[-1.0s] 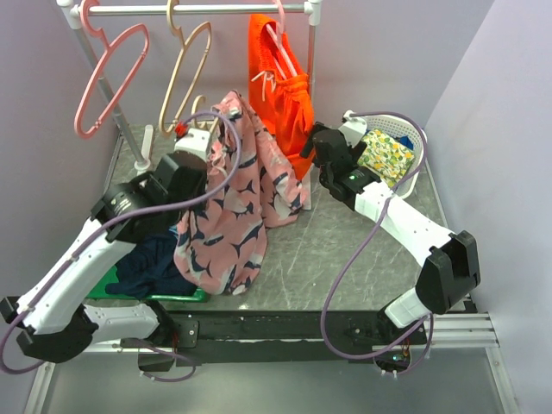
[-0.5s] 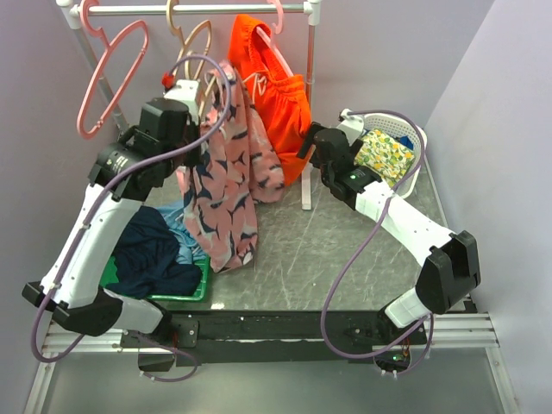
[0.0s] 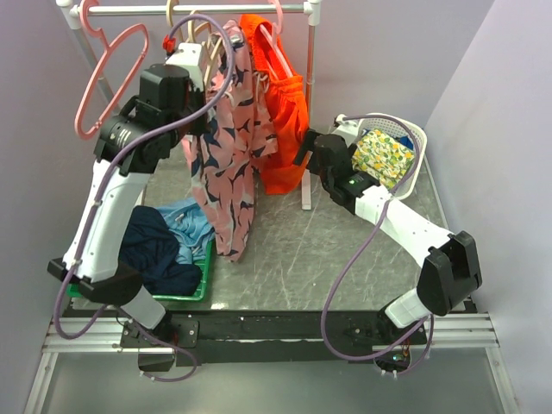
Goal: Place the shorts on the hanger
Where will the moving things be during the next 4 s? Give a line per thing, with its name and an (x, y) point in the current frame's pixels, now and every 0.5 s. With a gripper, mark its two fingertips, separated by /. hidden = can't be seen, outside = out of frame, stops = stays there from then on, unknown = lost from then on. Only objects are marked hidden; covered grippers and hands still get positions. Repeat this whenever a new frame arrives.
pink patterned shorts: (229, 136) (228, 126) (226, 115) (226, 110) (230, 111) (231, 115) stops
beige hanger: (206, 69) (207, 60) (209, 53) (212, 50) (218, 52) (221, 56) (222, 59) stops
robot's left gripper: (203, 114)/(205, 114) (200, 95)/(201, 95) (204, 84)/(205, 84) (212, 80)/(213, 80) (220, 83)/(221, 83) (214, 81)/(223, 81) (184, 73)/(220, 72) (210, 133)/(242, 137) (234, 212)/(261, 219)
robot's right gripper: (300, 151)/(327, 160) (300, 148)/(327, 157) (298, 152)/(325, 160) (299, 151)/(326, 159) (297, 155)/(324, 162) (294, 156)/(322, 163) (290, 159)/(318, 165) (293, 161)/(323, 166) (321, 195)/(349, 200)

